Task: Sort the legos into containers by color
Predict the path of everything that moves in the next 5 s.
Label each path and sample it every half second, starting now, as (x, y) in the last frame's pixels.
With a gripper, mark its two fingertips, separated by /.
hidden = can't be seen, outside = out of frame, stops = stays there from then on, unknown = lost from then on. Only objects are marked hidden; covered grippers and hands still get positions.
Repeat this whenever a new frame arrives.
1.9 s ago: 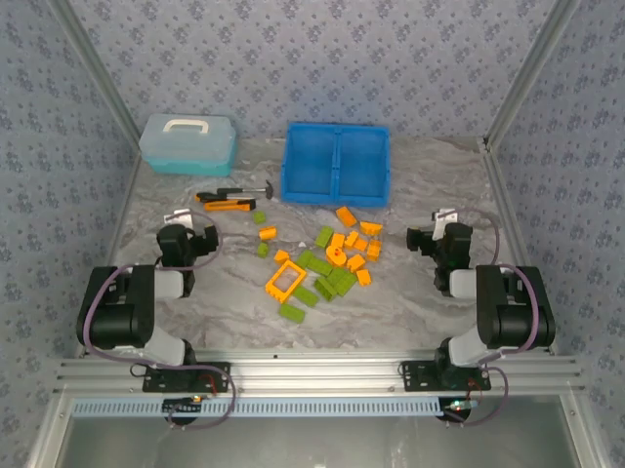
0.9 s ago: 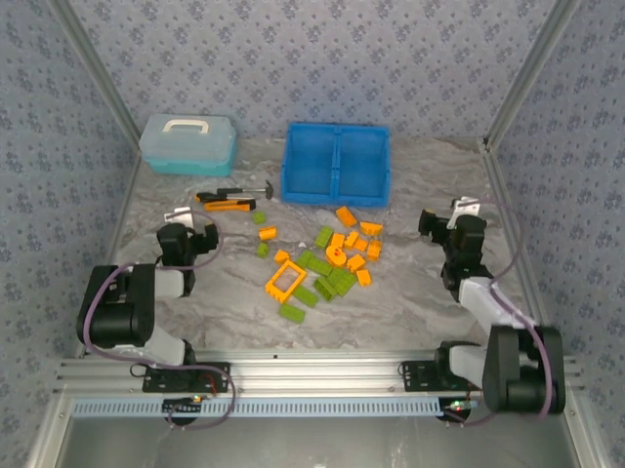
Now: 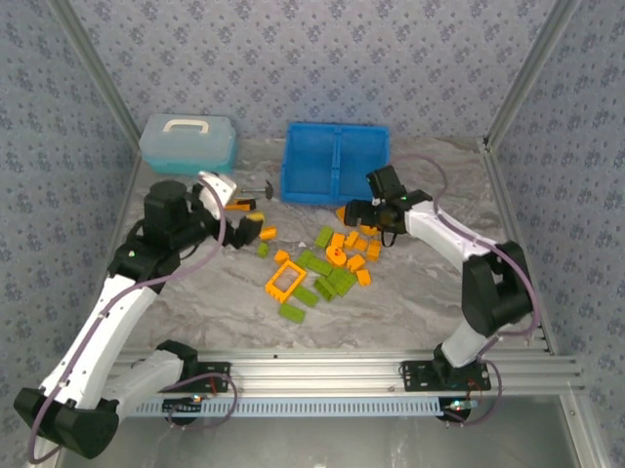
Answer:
orange sloped lego brick: (371, 228) (371, 228) hidden hidden hidden (360, 167) (360, 171) (359, 177) (359, 182) stops
robot's left gripper: (228, 191)/(259, 215) (247, 225)/(269, 254) (249, 231)/(270, 261) (251, 231)/(271, 261) (251, 230)/(271, 261) (251, 231)/(271, 261) (252, 230)/(272, 261) (258, 233)/(276, 264) stops
robot's right gripper: (352, 217)/(385, 223) (356, 226)/(387, 232) (362, 226)/(382, 231) (366, 221)/(384, 225) (357, 163)/(376, 167) (355, 159)/(375, 163) (352, 150)/(379, 156) (366, 231)/(397, 239) (363, 248)/(385, 254) (364, 251)/(379, 255) (370, 250)/(380, 253)

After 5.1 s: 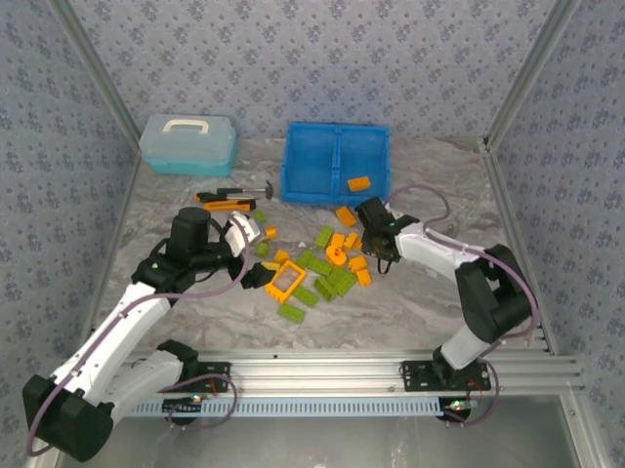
orange lego window frame: (285, 281) (285, 281) (285, 281) (285, 281) (285, 281) (285, 281) (286, 282) (286, 281) (287, 279) (288, 279) (303, 253)
robot's left gripper: (260, 235)/(278, 266) (260, 233)/(278, 264) (257, 230)/(276, 262) (256, 229)/(275, 261) (251, 229)/(277, 254) (270, 254)/(299, 267) (275, 275)/(305, 288) (280, 274)/(300, 283) (280, 267)/(305, 277) (277, 269)/(305, 281) (287, 270)/(305, 277)
robot's right gripper: (373, 246)/(383, 249) (362, 182)/(374, 184) (358, 154)/(368, 156) (351, 150)/(367, 154) (349, 148)/(370, 150) (354, 218)/(387, 215) (360, 221)/(393, 220) (360, 221)/(393, 221) (361, 223)/(394, 225) stops

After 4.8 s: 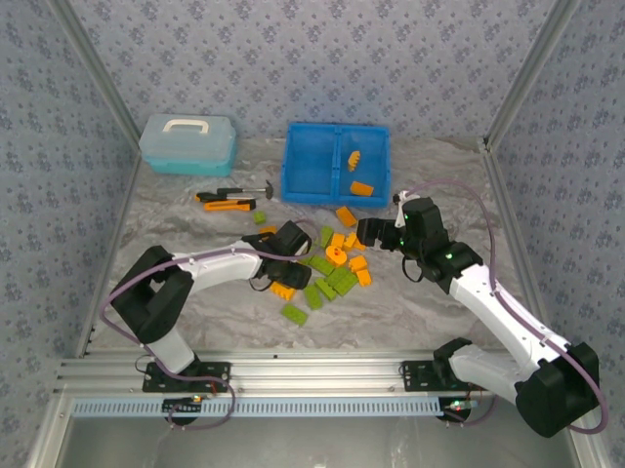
orange lego window frame: (288, 279) (326, 213) (360, 171) (370, 164) (365, 171) (360, 178) stops
orange lego brick: (357, 263) (357, 263) (357, 263) hidden hidden hidden hidden hidden hidden hidden (368, 164)
robot's left gripper: (282, 270)/(302, 278) (306, 227)/(326, 235) (356, 156)/(376, 164) (357, 151)/(383, 161) (342, 144)/(374, 156) (282, 232)/(309, 256) (269, 244)/(296, 268) (270, 240)/(299, 263) (276, 229)/(306, 251) (270, 236)/(300, 257) (267, 238)/(297, 258)
robot's right gripper: (363, 225)/(396, 227) (366, 222)/(400, 226) (385, 223)/(419, 233) (394, 231)/(428, 243) (385, 238)/(420, 245) (353, 264)/(381, 258) (348, 264)/(365, 258) (351, 257)/(363, 253) (359, 195)/(372, 192) (356, 138)/(368, 138) (356, 138)/(373, 138)

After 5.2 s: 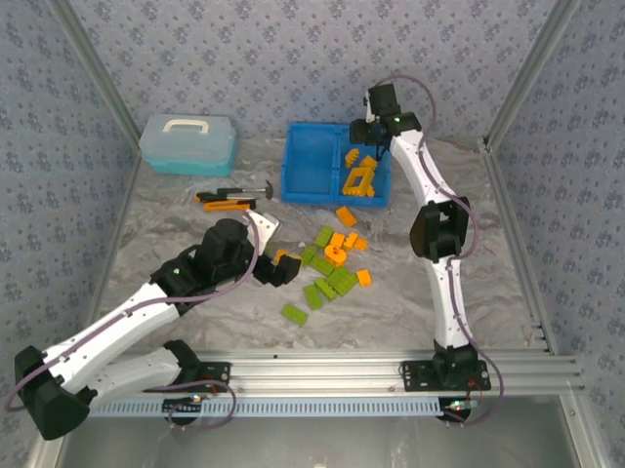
small green lego brick: (263, 250) (263, 250) (263, 250) hidden hidden hidden (306, 185) stops
robot's left gripper: (268, 238)/(298, 258) (252, 229)/(285, 232) (250, 237)/(272, 237) (255, 249)/(269, 249) (263, 225)/(271, 225) (305, 144)/(312, 144) (305, 155)/(318, 156) (255, 162)/(273, 160) (243, 217)/(265, 210) (250, 216)/(267, 211) (253, 217)/(263, 214)
robot's right gripper: (357, 134)/(375, 134) (342, 175)/(367, 171) (352, 226)/(386, 223) (348, 225)/(382, 223) (352, 220)/(386, 219) (360, 218)/(395, 219) (364, 219)/(399, 222) (363, 222)/(398, 225) stops

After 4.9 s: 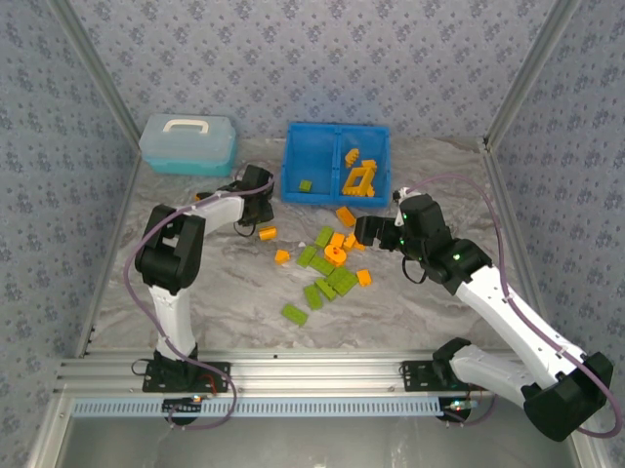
robot's left gripper: (253, 218)/(264, 214) (250, 217)/(259, 215) (272, 158)/(282, 156) (314, 126)/(323, 127) (308, 152)/(322, 153) (293, 135)/(320, 137) (260, 205)/(293, 212) (255, 220)/(288, 227) (254, 219)/(287, 226) (255, 224)/(288, 231) (252, 230)/(285, 236)
robot's right gripper: (361, 224)/(396, 226) (362, 223)/(396, 226) (362, 221)/(397, 224) (366, 224)/(400, 228) (366, 225)/(400, 230) (362, 229)/(397, 232) (349, 231)/(371, 236) (347, 236)/(362, 240) (352, 239)/(359, 241) (358, 201)/(366, 202) (363, 143)/(371, 144)

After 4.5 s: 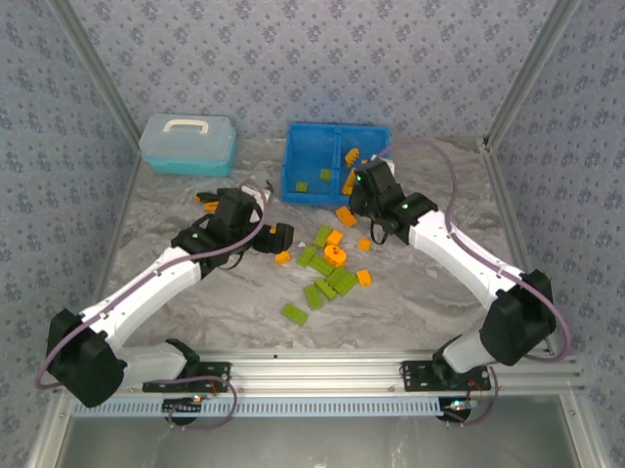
orange rounded lego brick: (268, 233) (268, 233) (268, 233) (268, 233) hidden hidden hidden hidden hidden hidden (349, 178)
robot's left gripper: (255, 224)/(287, 231) (251, 230)/(284, 237) (245, 240)/(278, 243) (244, 246)/(277, 244) (245, 241)/(277, 234) (257, 234)/(279, 230) (262, 233)/(276, 230) (315, 169)/(331, 169) (350, 152)/(364, 154) (350, 151)/(372, 155) (295, 205)/(318, 208)
robot's right gripper: (359, 196)/(366, 198) (363, 141)/(370, 142) (353, 148)/(369, 151) (360, 137)/(387, 141) (377, 215)/(412, 220) (378, 220)/(412, 225) (377, 220)/(411, 226) (378, 219)/(412, 226) (386, 224)/(420, 233) stops

